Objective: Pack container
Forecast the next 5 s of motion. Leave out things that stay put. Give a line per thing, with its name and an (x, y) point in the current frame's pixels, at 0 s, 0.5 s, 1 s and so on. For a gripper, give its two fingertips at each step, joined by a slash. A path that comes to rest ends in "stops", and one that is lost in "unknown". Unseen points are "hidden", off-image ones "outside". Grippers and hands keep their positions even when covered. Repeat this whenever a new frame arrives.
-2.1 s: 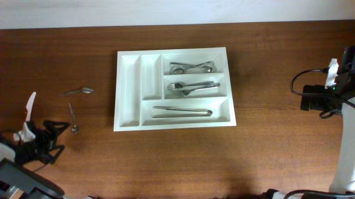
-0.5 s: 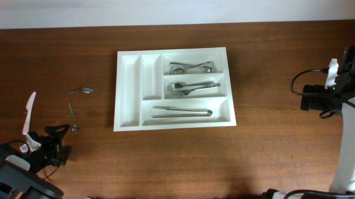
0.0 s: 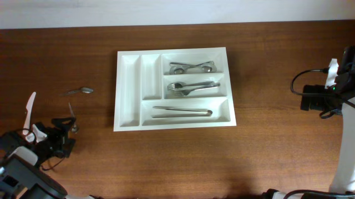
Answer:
small metal teaspoon: (73, 119) (73, 119) (73, 119) (73, 119) (73, 119) (73, 119) (73, 119) (73, 118) (74, 118) (77, 108) (81, 97)
robot's left gripper: (73, 139)/(74, 119) (72, 139)/(73, 118) (70, 139)/(71, 120) (73, 136)/(75, 118) (74, 135)/(75, 123) (74, 134)/(75, 126) (74, 135)/(75, 128) (73, 135)/(74, 131) (73, 133)/(74, 132) (73, 132)/(73, 132) (70, 116)/(70, 116)

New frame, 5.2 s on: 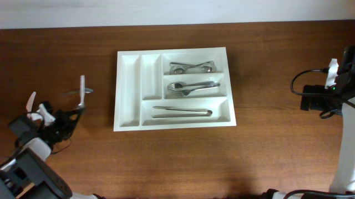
small metal teaspoon: (82, 93) (122, 81) (136, 74) (131, 81) (133, 91) (136, 92) stops
robot's left gripper: (80, 111)/(80, 111) (112, 94)/(112, 94) (134, 88)/(134, 88) (122, 91)/(122, 91) (119, 94)/(121, 89) (95, 100)/(99, 78) (82, 108)/(83, 84) (84, 111)/(83, 88) (84, 112)/(85, 90) (78, 109)/(78, 88) (79, 100)/(80, 83)

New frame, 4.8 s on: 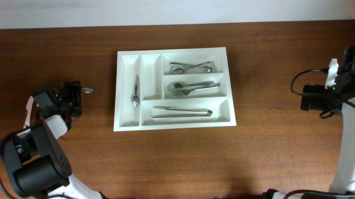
small metal teaspoon: (78, 91) (78, 91) (78, 91) (78, 91) (78, 91) (78, 91) (78, 91) (78, 91) (78, 91) (77, 89) (81, 77)
robot's left gripper: (79, 102)/(79, 82) (80, 99)/(80, 85) (78, 98)/(79, 84) (77, 96)/(78, 83) (83, 94)/(84, 81) (82, 92)/(84, 79) (83, 91)/(85, 79) (83, 91)/(85, 79) (83, 90)/(84, 83) (83, 89)/(84, 84) (83, 85)/(83, 85)

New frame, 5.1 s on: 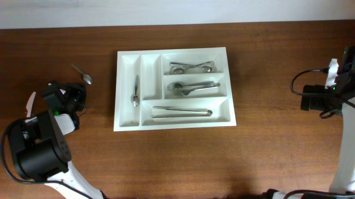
robot's left gripper: (83, 85)/(83, 85) (81, 90)/(83, 79) (80, 82)/(85, 69) (81, 75)/(88, 65) (84, 80)/(90, 71) (76, 82)/(81, 73) (72, 86)/(79, 76) (51, 85)/(62, 74) (55, 60)/(74, 49) (56, 78)/(70, 63) (63, 77)/(78, 62)

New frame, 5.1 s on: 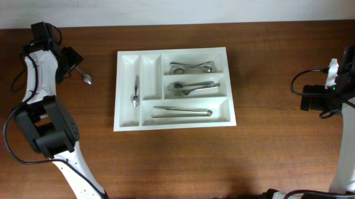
robot's left gripper: (63, 76)/(77, 61) (66, 78)/(80, 64) (70, 84)/(84, 70) (70, 85)/(84, 71) (75, 65)/(86, 56) (81, 45)/(81, 45) (85, 47)/(85, 47) (87, 60)/(87, 60) (86, 63)/(86, 63) (84, 64)/(84, 64) (86, 69)/(86, 69)

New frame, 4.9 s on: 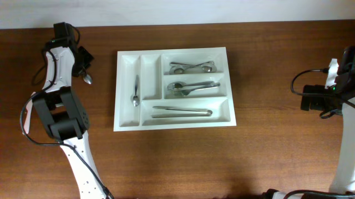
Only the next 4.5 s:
small metal teaspoon: (82, 75) (82, 75) (81, 75) (75, 78) (67, 82) (64, 83) stops
robot's left gripper: (85, 67)/(85, 67) (86, 70)/(86, 70) (84, 73)/(84, 73) (75, 80)/(75, 80) (67, 85)/(67, 85) (62, 77)/(62, 77) (54, 64)/(68, 44) (37, 61)/(50, 36) (27, 50)/(42, 24) (2, 76)/(25, 44)

